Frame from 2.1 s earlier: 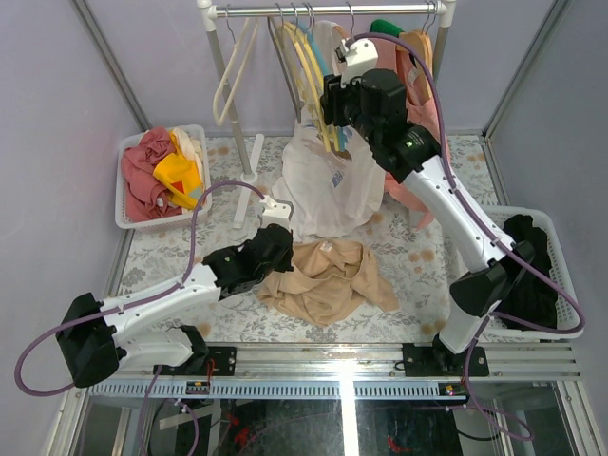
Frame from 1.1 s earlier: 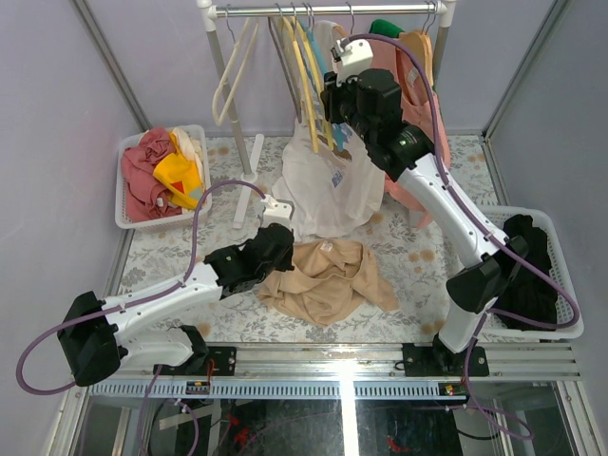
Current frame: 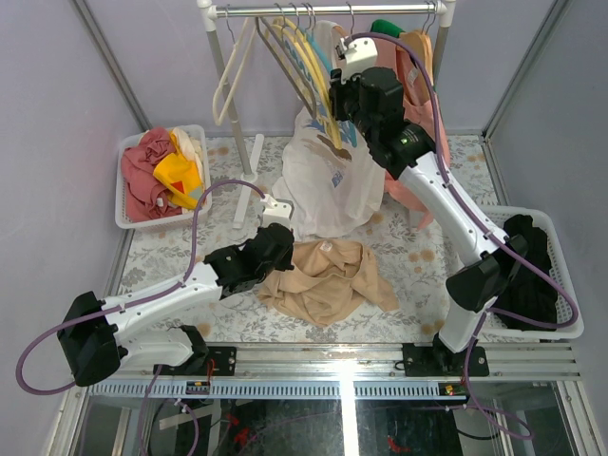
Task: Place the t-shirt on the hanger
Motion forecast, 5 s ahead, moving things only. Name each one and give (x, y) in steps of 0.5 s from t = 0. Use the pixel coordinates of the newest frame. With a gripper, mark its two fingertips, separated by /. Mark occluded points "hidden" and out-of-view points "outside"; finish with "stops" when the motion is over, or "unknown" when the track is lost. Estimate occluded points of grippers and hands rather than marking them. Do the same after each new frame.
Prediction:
blue hanger: (333, 86) (332, 86) (331, 84) (337, 82) (352, 91) (364, 110) (383, 127) (400, 164) (407, 234) (388, 283) (378, 275)
robot's left gripper: (291, 250)/(291, 250) (292, 246)/(292, 246) (292, 245)/(292, 245) (290, 244)/(290, 244) (290, 244)/(290, 244) (290, 243)/(290, 243) (289, 243)/(289, 243) (288, 243)/(288, 243) (287, 244)/(287, 244) (287, 242)/(287, 242) (288, 238)/(288, 238)
robot's right gripper: (330, 90)/(338, 88) (325, 85)/(334, 82) (329, 82)/(333, 81) (334, 75)/(338, 74) (347, 93)/(351, 91) (360, 120)/(364, 119) (392, 141)/(397, 140) (403, 150)/(408, 149) (431, 248)/(434, 247) (404, 288)/(407, 287) (391, 281)/(393, 280)

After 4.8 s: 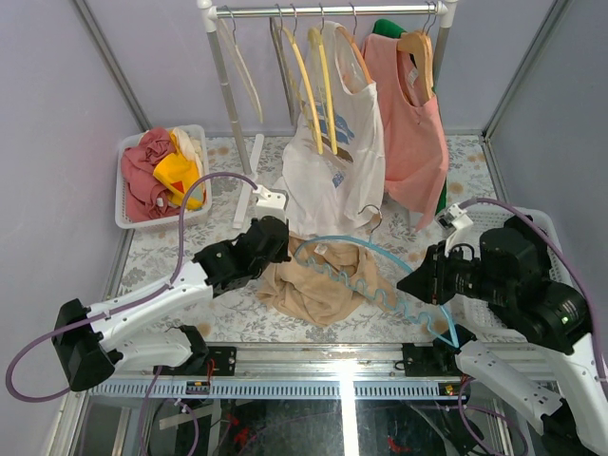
blue hanger: (382, 278) (369, 268) (367, 264) (362, 259) (359, 246) (362, 248) (356, 253) (360, 249) (361, 242) (348, 241) (349, 243)
tan t-shirt: (325, 279) (324, 278) (324, 277) (323, 274) (323, 270) (321, 270) (320, 272) (317, 272) stops
robot's left gripper: (287, 239)/(287, 239) (289, 235)/(289, 235) (289, 233)/(289, 233) (295, 228)/(295, 228) (309, 213)/(309, 213) (293, 227)/(293, 227) (279, 240)/(279, 240) (280, 239)/(280, 239) (273, 228)/(273, 228) (277, 219)/(277, 219) (286, 212)/(286, 212)
robot's right gripper: (396, 281)/(399, 280) (381, 272)/(383, 270) (379, 267)/(381, 265) (374, 261)/(377, 259) (372, 246)/(375, 244) (380, 244)/(383, 242) (372, 257)/(375, 255) (372, 254)/(374, 252) (375, 252)/(377, 249) (362, 247)/(364, 245) (370, 254)/(372, 251)

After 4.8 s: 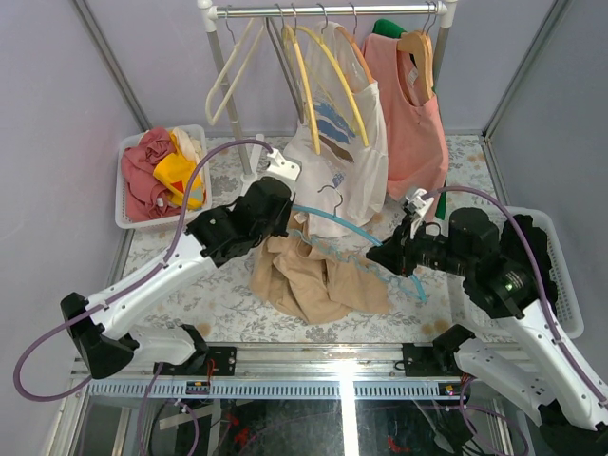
blue hanger: (350, 243) (347, 241) (350, 244) (357, 251) (364, 257) (359, 260) (356, 262) stops
tan t-shirt: (313, 273) (312, 271) (309, 269) (305, 265) (300, 261) stops
robot's left gripper: (285, 213)/(285, 213) (282, 211)/(282, 211) (277, 200)/(277, 200) (295, 175)/(295, 175) (309, 203)/(310, 204) (325, 211)/(326, 212) (330, 212)/(333, 214) (333, 212)/(336, 214) (333, 212)/(335, 214) (330, 214)/(332, 216) (342, 211)/(344, 213)
robot's right gripper: (366, 253)/(368, 250) (367, 246)/(369, 243) (361, 254)/(363, 251) (387, 255)/(389, 251) (379, 278)/(381, 275) (369, 279)/(370, 277) (367, 281)/(368, 278) (367, 282)/(368, 280) (366, 282)/(367, 280) (362, 284)/(363, 282) (368, 286)/(369, 284)

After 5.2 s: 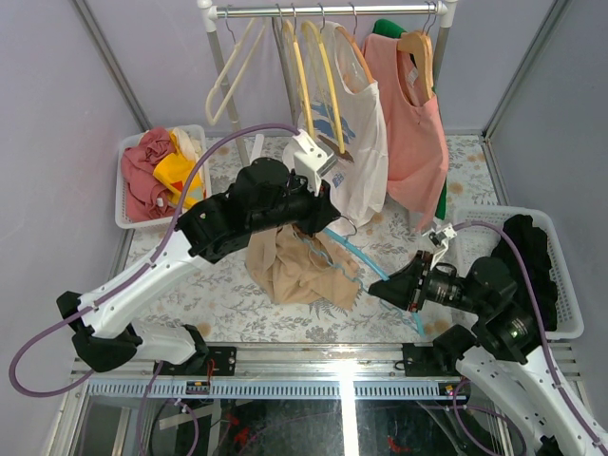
blue hanger: (356, 263) (357, 264) (359, 263) (361, 262) (363, 263) (364, 260) (366, 258) (386, 258) (381, 259) (369, 255) (378, 259)
tan t-shirt: (300, 261) (300, 260) (301, 259) (302, 258) (303, 258) (303, 249) (303, 239) (305, 228) (306, 241) (304, 250) (309, 248)
robot's left gripper: (338, 210)/(341, 212) (301, 207)/(309, 212) (259, 239)/(273, 243) (262, 256)/(279, 259) (272, 248)/(279, 248) (269, 217)/(269, 217) (291, 169)/(291, 169) (278, 153)/(278, 153) (288, 167)/(288, 167) (307, 175)/(307, 175) (283, 162)/(289, 164)
robot's right gripper: (368, 287)/(369, 285) (369, 289)/(370, 287) (372, 290)/(373, 288) (375, 290)/(375, 288) (377, 292)/(378, 290) (383, 295)/(384, 293) (392, 310)/(392, 307) (440, 331)/(439, 326) (429, 323)/(429, 319) (409, 313)/(409, 309) (427, 322)/(427, 317)

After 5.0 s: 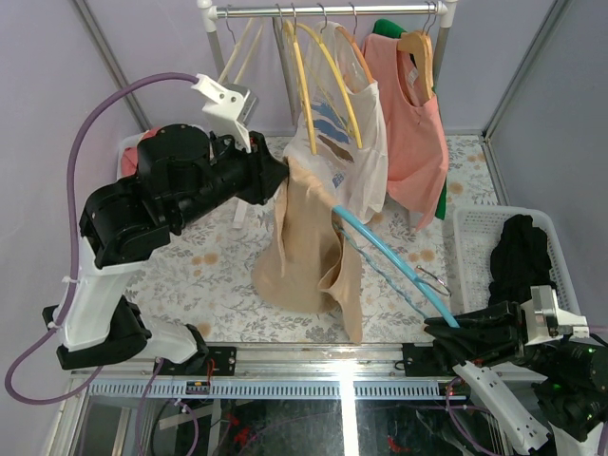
blue hanger: (379, 259) (385, 251) (385, 242) (385, 242) (387, 242) (390, 241) (390, 228) (386, 219) (392, 225) (397, 229) (399, 230)
tan t-shirt: (310, 248) (313, 247) (312, 247) (312, 247) (313, 246) (317, 233) (323, 217) (322, 220) (326, 226) stops
robot's left gripper: (282, 160)/(288, 163) (282, 167)/(292, 169) (327, 197)/(342, 202) (320, 184)/(338, 188) (331, 179)/(335, 180) (359, 186)/(362, 187) (382, 194)/(385, 195) (434, 259)/(436, 261) (351, 233)/(364, 240) (324, 215)/(344, 222) (328, 202)/(351, 209)
robot's right gripper: (427, 322)/(427, 317) (425, 310)/(426, 305) (417, 297)/(418, 293) (417, 298)/(418, 294) (419, 299)/(420, 294) (422, 300)/(423, 295) (419, 286)/(419, 282) (396, 257)/(397, 255) (404, 268)/(405, 266) (409, 273)/(410, 271) (411, 275)/(412, 272)

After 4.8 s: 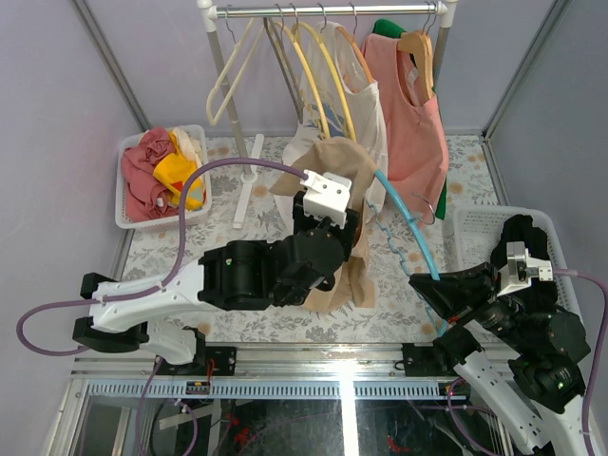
robot's left gripper: (328, 209)/(350, 216) (336, 182)/(363, 189) (362, 176)/(367, 178) (354, 173)/(372, 178) (359, 173)/(362, 174) (348, 171)/(365, 175) (350, 173)/(369, 178) (355, 176)/(367, 180) (354, 174)/(364, 177) (350, 170)/(363, 174) (368, 172)/(368, 172)

